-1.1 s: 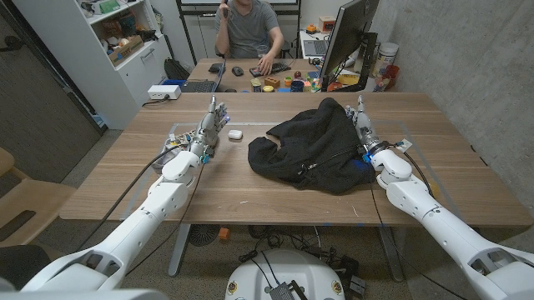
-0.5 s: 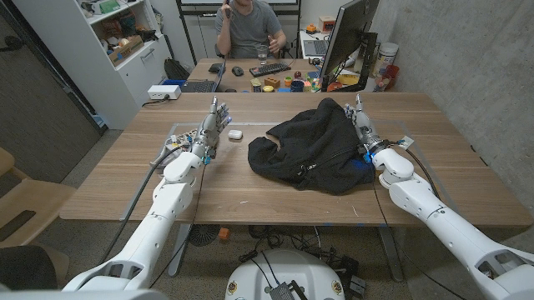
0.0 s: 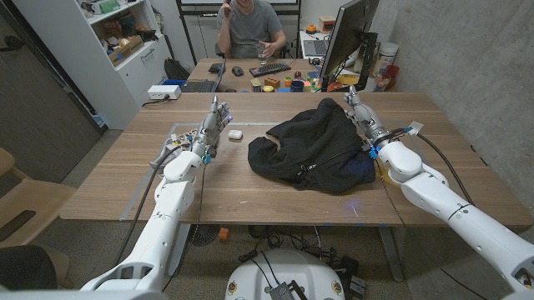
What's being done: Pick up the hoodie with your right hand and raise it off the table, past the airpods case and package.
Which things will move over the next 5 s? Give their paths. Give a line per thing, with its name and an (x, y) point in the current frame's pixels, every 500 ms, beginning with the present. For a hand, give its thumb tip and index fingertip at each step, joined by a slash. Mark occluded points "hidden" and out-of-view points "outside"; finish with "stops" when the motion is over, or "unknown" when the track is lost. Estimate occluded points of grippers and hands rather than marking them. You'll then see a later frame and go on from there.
black hoodie: (314, 150) (314, 150) (312, 152) (312, 153) (312, 155) (316, 160) (321, 160) (324, 157) (335, 134) (343, 109) (341, 88)
right robot hand: (352, 86)/(345, 97) (323, 96)/(329, 93) (301, 118)/(314, 104) (303, 134)/(310, 113) (305, 146)/(307, 121) (314, 145)/(311, 125) (323, 138)/(317, 122) (328, 125)/(320, 107) (337, 89)/(327, 70) (343, 54)/(333, 32) (345, 21)/(335, 4)

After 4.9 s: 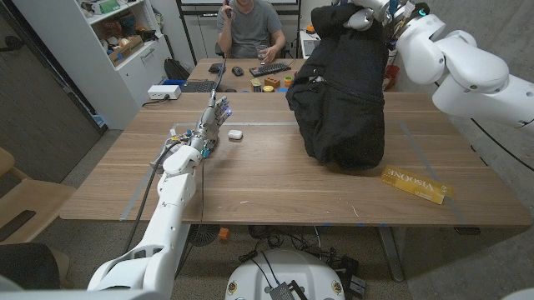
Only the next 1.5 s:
right robot hand: (345, 25)/(335, 5) (346, 6)/(337, 0) stops

